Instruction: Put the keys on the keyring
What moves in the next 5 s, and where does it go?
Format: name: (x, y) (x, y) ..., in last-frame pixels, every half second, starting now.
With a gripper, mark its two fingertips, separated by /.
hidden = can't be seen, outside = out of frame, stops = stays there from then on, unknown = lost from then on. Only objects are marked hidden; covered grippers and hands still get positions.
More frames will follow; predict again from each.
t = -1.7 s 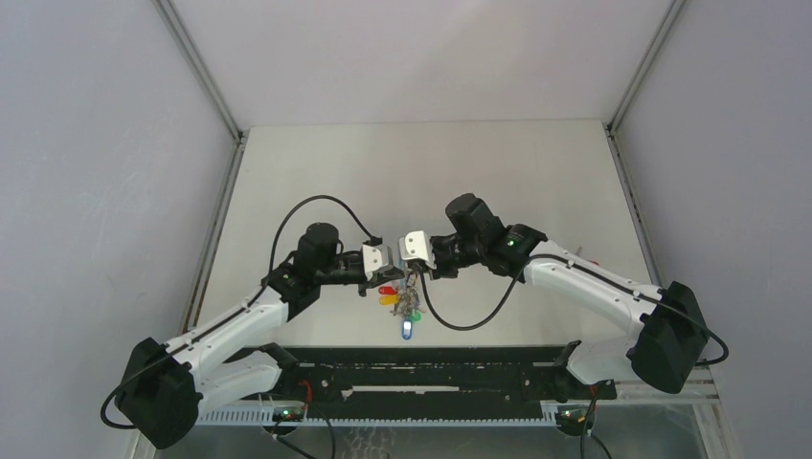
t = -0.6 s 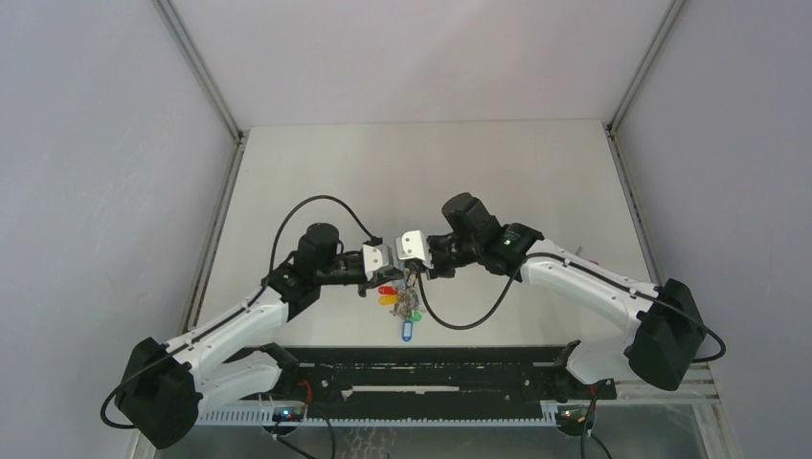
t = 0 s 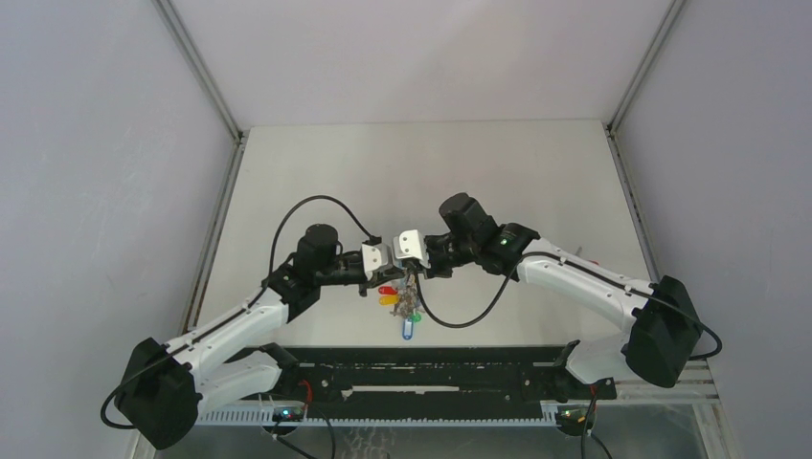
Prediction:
robot's right gripper: (407, 272)/(407, 271) (406, 271)/(406, 268) (412, 272)/(411, 261) (415, 266)/(414, 256) (413, 263)/(412, 259) stops

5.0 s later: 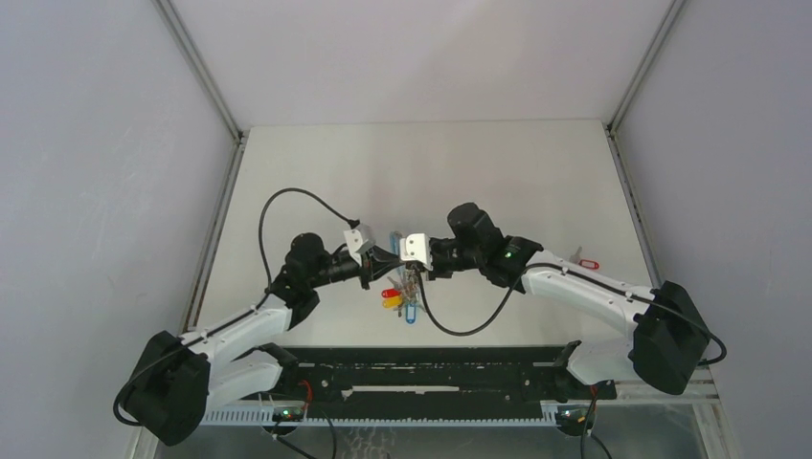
keyring with coloured tagged keys: (402, 280) (406, 271) (407, 269) (407, 268) (407, 266) (406, 264) (405, 259) (409, 270) (413, 277) stops
robot's right gripper: (409, 265)/(409, 264) (424, 261)/(425, 252) (418, 262)/(417, 253) (411, 258)/(412, 247) (408, 254)/(409, 248) (408, 256)/(409, 248) (408, 253)/(408, 251) (412, 253)/(412, 252) (414, 250)/(414, 249) stops

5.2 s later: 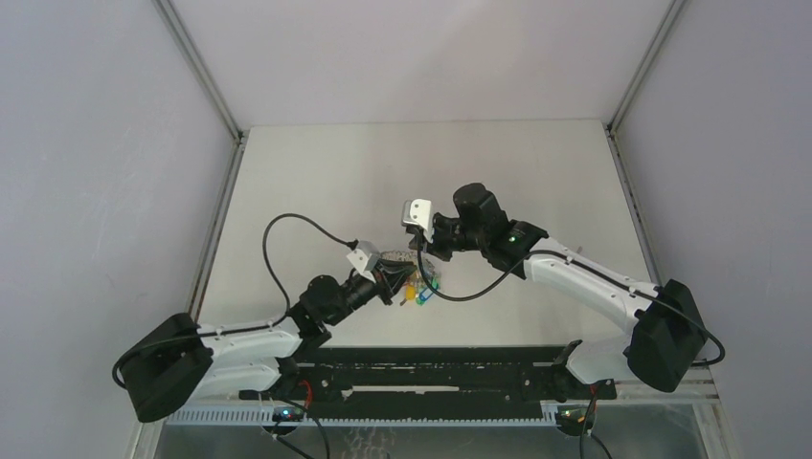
key with yellow tag: (415, 270) (415, 271) (414, 270) (414, 270) (414, 270) (415, 269) hidden hidden (426, 254) (426, 260) (423, 271)
robot's left gripper: (414, 264)/(416, 265) (412, 257)/(415, 259) (404, 256)/(411, 261) (401, 256)/(410, 265) (402, 255)/(409, 263) (405, 258)/(411, 265) (409, 262)/(411, 265) (410, 260)/(410, 260) (410, 260)/(410, 260) (408, 259)/(408, 259) (393, 247)/(402, 254)
robot's right gripper: (409, 246)/(409, 245) (410, 248)/(410, 247) (409, 250)/(409, 249) (408, 253)/(408, 253) (408, 255)/(408, 254) (408, 257)/(408, 257) (408, 259)/(408, 258) (408, 259)/(408, 258) (422, 251)/(422, 250) stops

